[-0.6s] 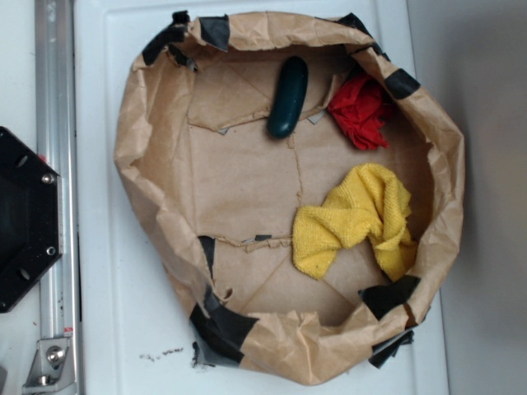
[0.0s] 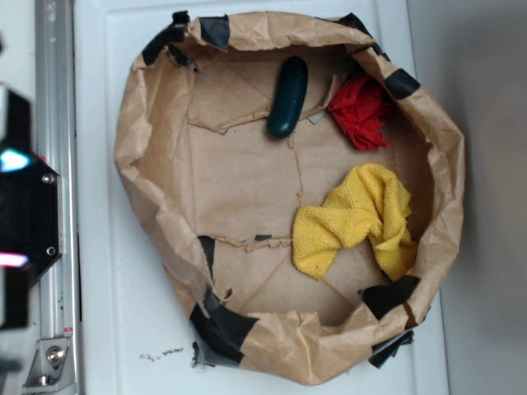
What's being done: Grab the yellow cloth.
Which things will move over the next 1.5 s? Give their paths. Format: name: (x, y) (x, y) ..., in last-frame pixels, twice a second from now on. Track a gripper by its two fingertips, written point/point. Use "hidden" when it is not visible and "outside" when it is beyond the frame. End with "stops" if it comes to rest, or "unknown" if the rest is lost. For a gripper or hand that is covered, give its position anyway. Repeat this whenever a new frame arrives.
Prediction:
black robot gripper: (25, 160)/(25, 260) (214, 112)/(210, 219) (281, 139)/(274, 236) (349, 166)/(338, 253)

